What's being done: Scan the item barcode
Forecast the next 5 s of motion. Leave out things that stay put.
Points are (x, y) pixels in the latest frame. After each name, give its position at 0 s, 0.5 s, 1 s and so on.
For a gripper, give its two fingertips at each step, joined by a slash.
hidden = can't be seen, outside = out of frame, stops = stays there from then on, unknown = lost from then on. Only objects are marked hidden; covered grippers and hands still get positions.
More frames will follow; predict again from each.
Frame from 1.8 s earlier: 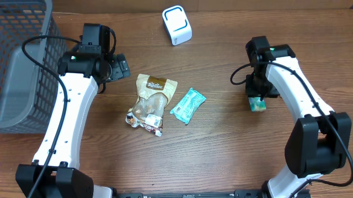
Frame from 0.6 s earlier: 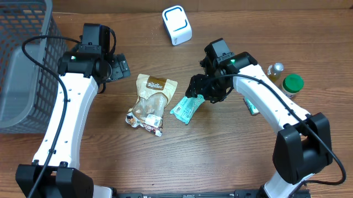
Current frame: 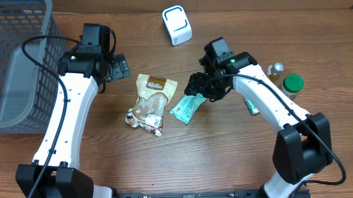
robot's right gripper: (187, 93)/(202, 96) (187, 94)/(203, 96) (188, 100)/(203, 103) (183, 99)/(205, 103) (182, 99)/(203, 104) (181, 98)/(203, 102) (185, 101)/(205, 106) (190, 100)/(200, 104) (194, 103)/(196, 103) (195, 100)/(202, 104) (199, 97)/(201, 98)

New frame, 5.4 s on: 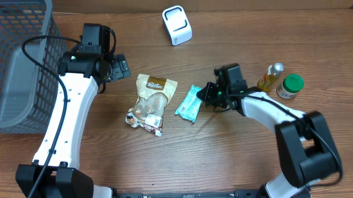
long teal packet: (191, 103) (195, 69) (198, 42) hidden hidden hidden hidden hidden (232, 99) (241, 101) (241, 101)
robot's right gripper: (199, 94)/(200, 95) (213, 66)/(213, 66) (201, 24)/(202, 24) (190, 6)/(190, 5) (184, 1)/(184, 0) outside (183, 1)/(183, 1) (211, 27)/(211, 27) (237, 88)/(237, 88) (216, 80)/(241, 79) (155, 90)/(177, 82)

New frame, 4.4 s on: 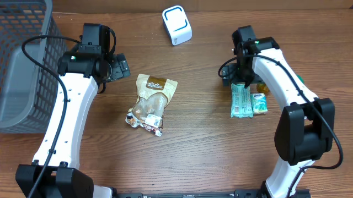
tan and clear snack pouch: (151, 104) (151, 104) (151, 104) (151, 104) (151, 104) (151, 104) (154, 105) (157, 106) (160, 107) (170, 112) (173, 113)
robot's right gripper: (226, 82)/(251, 81) (163, 85)/(185, 79) (141, 97)/(162, 87) (142, 101)/(162, 91) (141, 96)/(157, 88) (149, 99)/(154, 97) (172, 105)/(177, 103) (157, 82)/(160, 81) (172, 93)/(172, 92) (195, 115)/(196, 115) (193, 84)/(213, 84)

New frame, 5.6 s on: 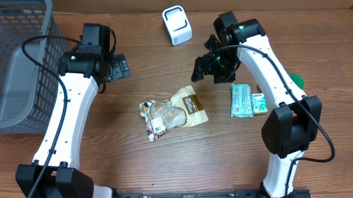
robot's left gripper: (93, 77)/(122, 68) (93, 77)/(122, 68) (93, 77)/(122, 68) (93, 77)/(122, 68) (93, 77)/(122, 68) (93, 77)/(122, 68) (93, 77)/(122, 68) (93, 77)/(122, 68) (93, 71)/(122, 62) (129, 72)/(129, 72) (163, 89)/(163, 89)
robot's right gripper: (194, 80)/(213, 82) (193, 80)/(212, 81) (187, 80)/(208, 81) (179, 84)/(200, 84) (179, 87)/(202, 86) (179, 87)/(202, 86) (179, 87)/(202, 86) (179, 87)/(203, 87) (184, 88)/(209, 87) (186, 80)/(211, 79) (198, 73)/(221, 73)

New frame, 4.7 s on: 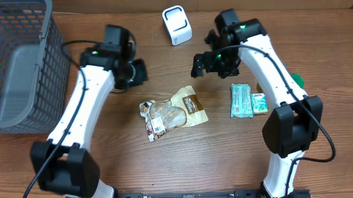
tan and clear snack pouch: (173, 113) (173, 113) (173, 113) (172, 114) (172, 114) (167, 116) (163, 117) (160, 111) (167, 40) hidden hidden
robot's left gripper: (143, 79)/(144, 79) (163, 96)/(163, 96) (145, 103)/(145, 103) (144, 112)/(144, 112) (144, 116)/(144, 116) (142, 118)/(142, 118) (142, 117)/(143, 117) (122, 63)/(130, 61) (89, 58)/(114, 48) stops
robot's right gripper: (194, 75)/(217, 75) (197, 73)/(220, 73) (192, 82)/(213, 83) (188, 98)/(207, 100) (173, 100)/(187, 103) (162, 108)/(172, 109) (166, 110)/(169, 111) (163, 99)/(166, 99) (166, 33)/(169, 30) (169, 0)/outside outside

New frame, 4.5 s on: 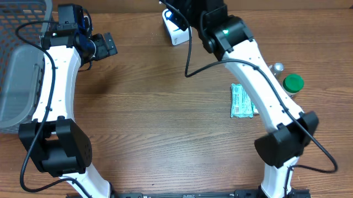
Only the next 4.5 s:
robot's right gripper: (169, 0)/outside outside (169, 11)/(170, 8) (175, 10)/(177, 8) (203, 60)/(205, 59) (208, 71)/(230, 67) (217, 61)/(244, 59) (218, 60)/(245, 59) (219, 59)/(246, 59) (253, 31)/(292, 32)

